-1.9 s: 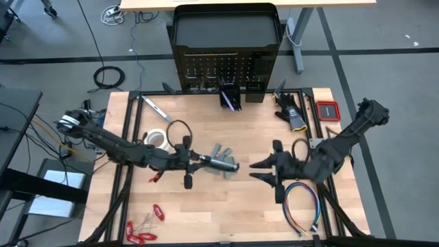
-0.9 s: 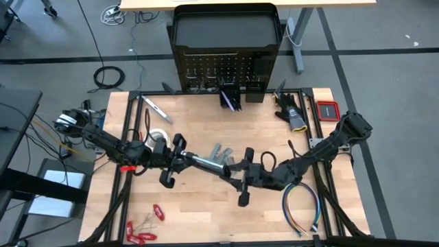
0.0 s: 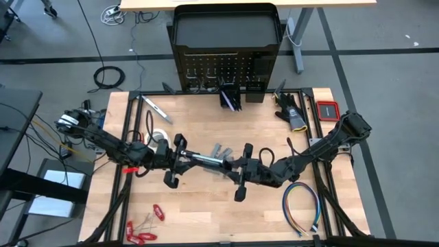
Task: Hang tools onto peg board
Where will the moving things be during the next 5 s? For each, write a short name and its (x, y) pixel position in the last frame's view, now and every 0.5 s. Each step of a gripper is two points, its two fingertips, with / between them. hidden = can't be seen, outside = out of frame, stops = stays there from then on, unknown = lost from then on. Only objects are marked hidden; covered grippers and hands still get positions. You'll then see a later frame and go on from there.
black C-clamp: (206, 163) (206, 147) (224, 66) (245, 38) (260, 22) (265, 22) (269, 19) (263, 22) (255, 27) stops
robot's left gripper: (199, 155)/(198, 162) (204, 152)/(204, 160) (205, 150)/(206, 157) (209, 152)/(209, 160) (209, 153)/(209, 161) (209, 139)/(210, 147) (210, 139)/(211, 146) (210, 139)/(211, 147) (210, 139)/(211, 147) (206, 139)/(207, 146) (190, 132)/(192, 139)
robot's right gripper: (218, 167)/(219, 162) (217, 153)/(220, 148) (231, 81)/(235, 78) (252, 36)/(254, 33) (265, 27)/(267, 23) (267, 23)/(269, 20) (269, 20)/(274, 16) (261, 22)/(267, 19) (246, 18)/(252, 15) (229, 56)/(233, 48) (213, 147)/(214, 138)

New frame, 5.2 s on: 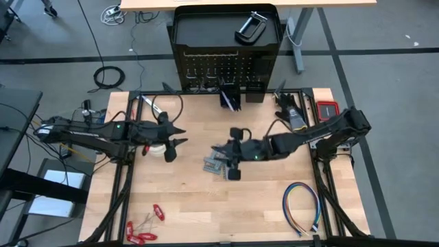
silver torpedo level: (156, 109) hidden hidden hidden (158, 106) (158, 105) (166, 119) (181, 135) (191, 143) stops
robot's left gripper: (186, 132)/(188, 140) (173, 128)/(177, 133) (169, 115)/(172, 120) (163, 112)/(163, 117) (170, 108)/(170, 114) (170, 109)/(169, 115) (180, 127)/(180, 128) (212, 146)/(212, 147) (215, 143)/(215, 147) (195, 134)/(195, 137) (191, 132)/(191, 135)
robot's right gripper: (215, 158)/(215, 150) (213, 163)/(215, 156) (211, 166)/(213, 159) (212, 166)/(213, 158) (212, 162)/(213, 155) (212, 161)/(213, 153) (212, 161)/(213, 153) (219, 164)/(220, 157) (221, 157)/(224, 149) (201, 148)/(205, 139) (197, 150)/(200, 141)

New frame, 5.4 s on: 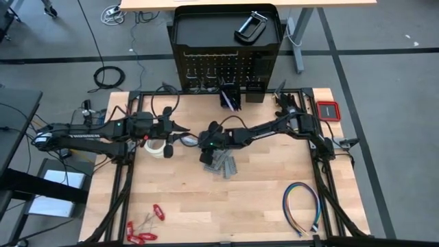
silver torpedo level: (191, 141) (188, 123) (191, 89) (211, 12) (208, 22) (200, 78) (198, 102) (199, 106) (200, 109) (201, 106) (203, 90)
robot's left gripper: (190, 131)/(190, 134) (189, 131)/(189, 134) (167, 125)/(168, 128) (168, 123)/(168, 126) (169, 121)/(169, 124) (160, 109)/(161, 115) (186, 109)/(188, 124) (198, 110)/(200, 118) (191, 109)/(193, 114) (190, 109)/(191, 112) (184, 94)/(185, 97)
robot's right gripper: (199, 147)/(201, 141) (200, 147)/(201, 144) (195, 94)/(197, 91) (215, 13)/(218, 11) (202, 25)/(204, 22) (208, 89)/(208, 85) (214, 111)/(213, 108) (214, 110)/(213, 107) (214, 108)/(213, 105) (214, 108)/(213, 104) (228, 91)/(229, 80)

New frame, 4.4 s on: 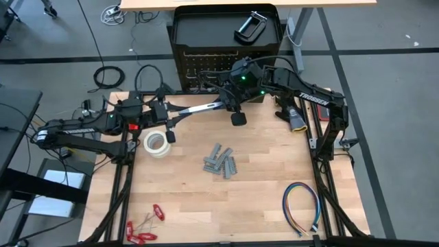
silver torpedo level: (200, 108) (202, 97) (205, 63) (208, 30) (210, 12) (213, 17) (212, 19) (212, 21) stops
robot's left gripper: (190, 109)/(191, 113) (187, 100)/(187, 102) (176, 53)/(177, 55) (194, 19)/(195, 21) (198, 18)/(200, 19) (197, 23)/(199, 24) (197, 24)/(200, 26) (197, 25)/(201, 27) (194, 20)/(197, 23) (183, 39)/(184, 43) (181, 108)/(180, 110)
robot's right gripper: (214, 108)/(214, 104) (222, 97)/(222, 88) (243, 86)/(245, 75) (243, 123)/(243, 113) (244, 133)/(244, 123) (243, 132)/(244, 122) (243, 129)/(244, 119) (243, 129)/(244, 119) (243, 129)/(245, 119) (237, 126)/(238, 116) (223, 142)/(225, 134)

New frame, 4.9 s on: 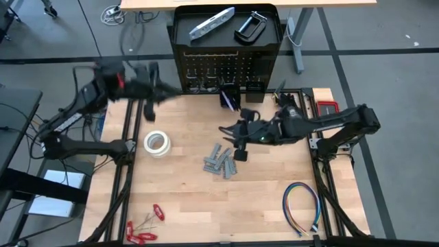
gray metal plate: (220, 161) (220, 161) hidden hidden hidden hidden hidden hidden hidden (258, 90) (258, 90)
robot's left gripper: (181, 91)/(181, 93) (187, 155)/(186, 157) (190, 156)/(190, 158) (191, 146)/(191, 148) (188, 139)/(189, 141) (187, 140)/(188, 141) (188, 140)/(189, 141) (188, 140)/(189, 141) (188, 140)/(189, 141) (188, 140)/(189, 141) (191, 137)/(191, 138)
robot's right gripper: (223, 138)/(225, 130) (221, 169)/(221, 159) (219, 171)/(215, 158) (221, 169)/(218, 159) (220, 159)/(219, 154) (247, 107)/(249, 102) (243, 91)/(246, 86) (244, 86)/(249, 82) (241, 89)/(248, 82) (238, 123)/(244, 113) (242, 158)/(246, 148)

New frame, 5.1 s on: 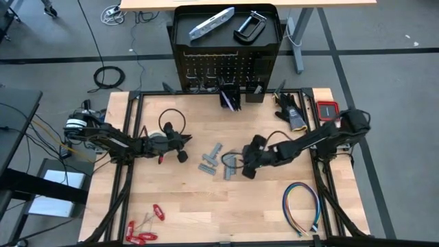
robot's left gripper: (191, 136)/(192, 137) (193, 123)/(194, 125) (192, 125)/(193, 126) stops
robot's right gripper: (240, 161)/(243, 151) (232, 165)/(237, 152) (228, 175)/(236, 165) (238, 162)/(246, 152) (243, 158)/(252, 149) (243, 156)/(251, 149) (244, 149)/(251, 142) (245, 148)/(251, 142) (244, 145)/(248, 141) (238, 108)/(242, 103) (251, 91)/(254, 86)

